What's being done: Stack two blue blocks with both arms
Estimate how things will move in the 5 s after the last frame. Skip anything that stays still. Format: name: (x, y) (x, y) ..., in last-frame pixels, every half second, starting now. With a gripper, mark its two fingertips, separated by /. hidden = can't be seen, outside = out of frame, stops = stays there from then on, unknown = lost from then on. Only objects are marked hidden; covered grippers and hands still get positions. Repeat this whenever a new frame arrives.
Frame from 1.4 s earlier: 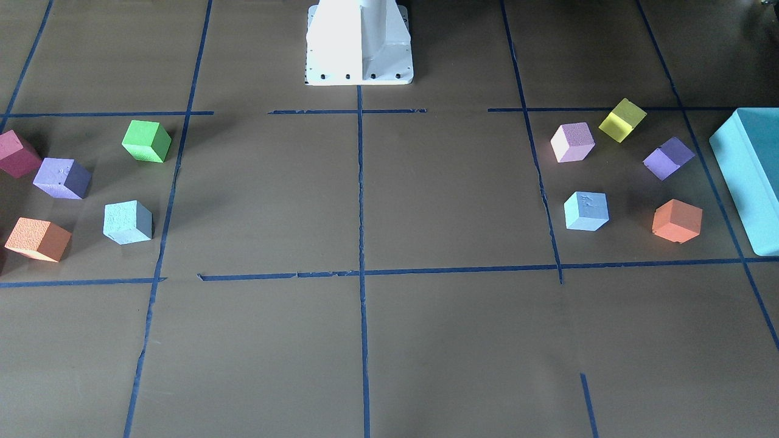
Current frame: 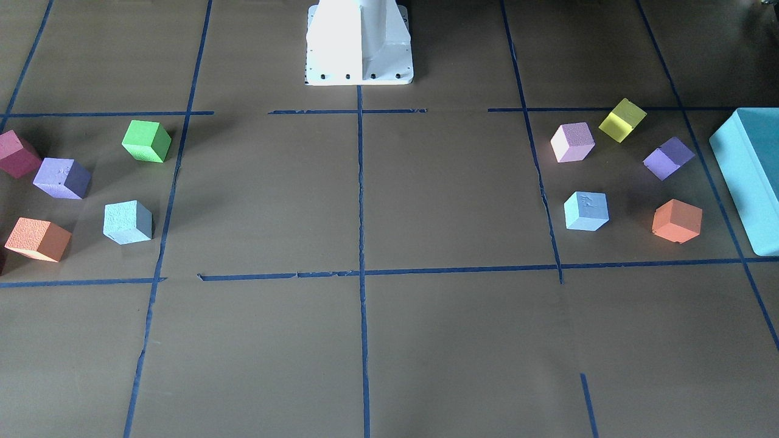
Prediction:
light blue block: (128, 223) (128, 223) (128, 223) (128, 223) (130, 224) (133, 225) (182, 221) (294, 212) (351, 199) (362, 193) (358, 193)
robot's right gripper: outside outside (94, 208)/(44, 216) (135, 218)/(87, 227) (151, 220)/(105, 229) (147, 223)/(119, 229) (178, 224)/(148, 230) (301, 210)/(273, 212) (375, 199)/(350, 199) (378, 194)/(353, 192) (374, 196)/(347, 194)

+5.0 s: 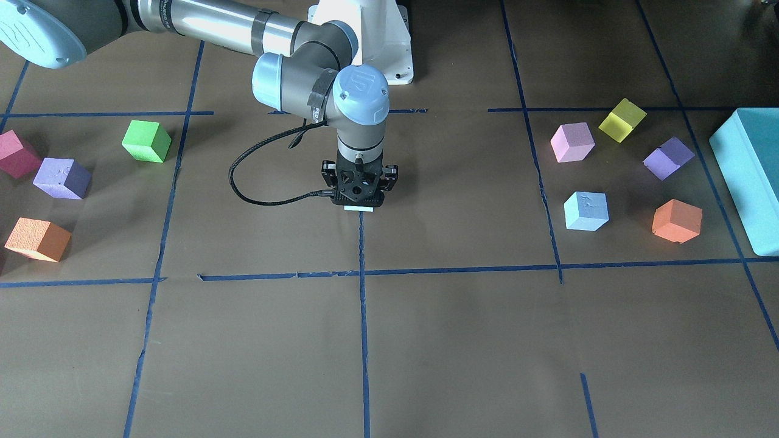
light blue block: (585, 211) (585, 211) (585, 211) (585, 211) (585, 211) (585, 211) (585, 211) (585, 208) (583, 198) (581, 189) (524, 172)
robot's left gripper: outside outside outside outside/(732, 116) (703, 169)/(653, 161) (648, 205)/(604, 200) (622, 210)/(580, 206) (610, 216)/(569, 213) (596, 217)/(570, 214) (598, 197)/(570, 196) (547, 172)/(514, 172)
robot's right gripper: (374, 196)/(346, 194) (386, 198)/(343, 196) (355, 206)/(307, 203) (248, 219)/(191, 219) (100, 239)/(31, 245) (13, 237)/outside (4, 236)/outside (4, 236)/outside (4, 234)/outside outside outside

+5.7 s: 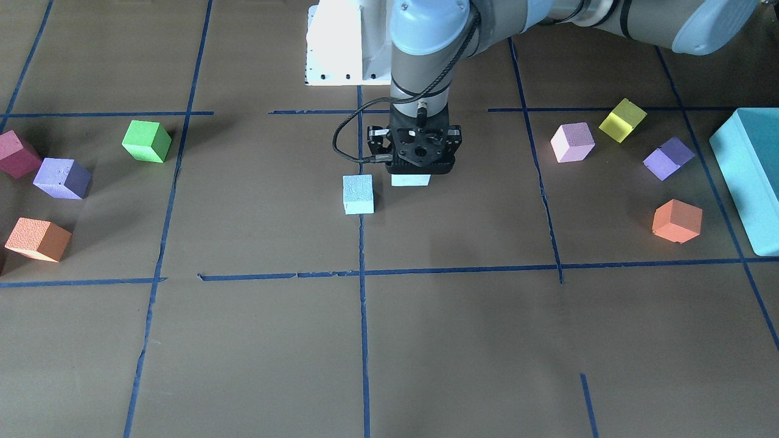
light blue block: (410, 167) (381, 173) (361, 178) stops
robot's left gripper: (428, 171)/(396, 171) (391, 181)/(361, 181) (374, 184)/(345, 183) (371, 186)/(343, 186) (377, 183)/(334, 184) (382, 175)/(335, 175) (439, 147)/(389, 143) (587, 153)/(532, 144) (769, 155)/(711, 145) outside outside

